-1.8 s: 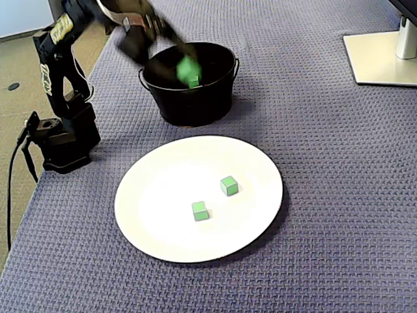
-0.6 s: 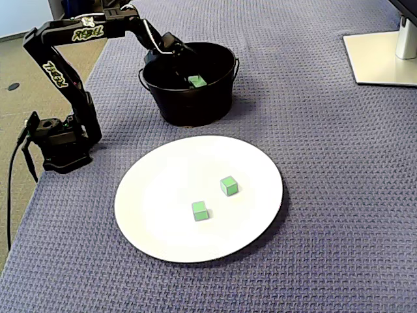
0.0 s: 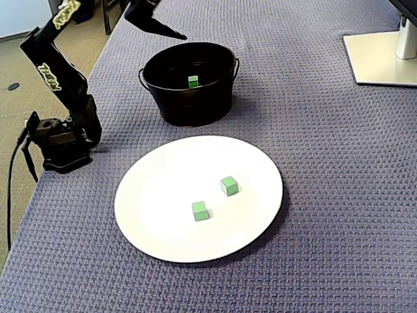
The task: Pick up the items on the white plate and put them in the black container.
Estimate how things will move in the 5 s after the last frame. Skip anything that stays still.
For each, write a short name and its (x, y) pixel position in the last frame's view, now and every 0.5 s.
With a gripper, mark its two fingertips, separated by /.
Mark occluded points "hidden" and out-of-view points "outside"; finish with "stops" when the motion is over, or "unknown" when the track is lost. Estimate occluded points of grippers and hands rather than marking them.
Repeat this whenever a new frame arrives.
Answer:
green cube: (200, 211) (200, 211) (200, 211) (200, 211) (200, 211) (192, 211) (181, 137) (174, 42) (180, 65) (186, 87) hidden
gripper: (184, 39)/(216, 4) (164, 135)/(218, 123) (168, 203)/(217, 208) (171, 217)/(210, 220) (178, 218)/(203, 220) (180, 219)/(193, 219) (183, 204)/(185, 204) (171, 15)/(172, 12) (197, 49)/(197, 47) (192, 80)/(193, 66) (191, 62)/(212, 38)

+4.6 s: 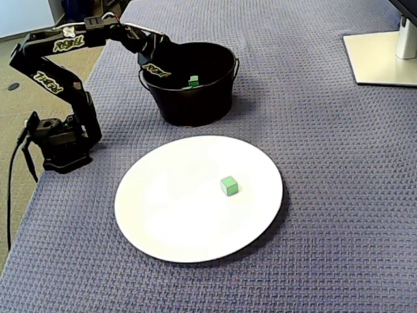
green cube: (229, 186) (229, 186) (229, 186) (229, 186) (229, 186) (228, 186) (223, 176) (211, 148) hidden (181, 59) (179, 72)
gripper: (192, 79)/(195, 60) (189, 68)/(214, 45) (199, 152)/(228, 142) (205, 180)/(232, 170) (212, 193)/(239, 182) (214, 199)/(238, 189) (216, 201)/(223, 197) (217, 195)/(220, 194) (194, 31)/(196, 28) (187, 37)/(188, 35) (179, 81)/(183, 74)

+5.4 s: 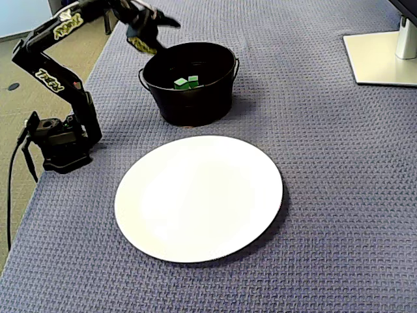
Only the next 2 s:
gripper: (178, 59)/(187, 36) (191, 46)/(197, 30) (182, 116)/(187, 105) (147, 140)/(151, 129) (131, 146)/(134, 137)

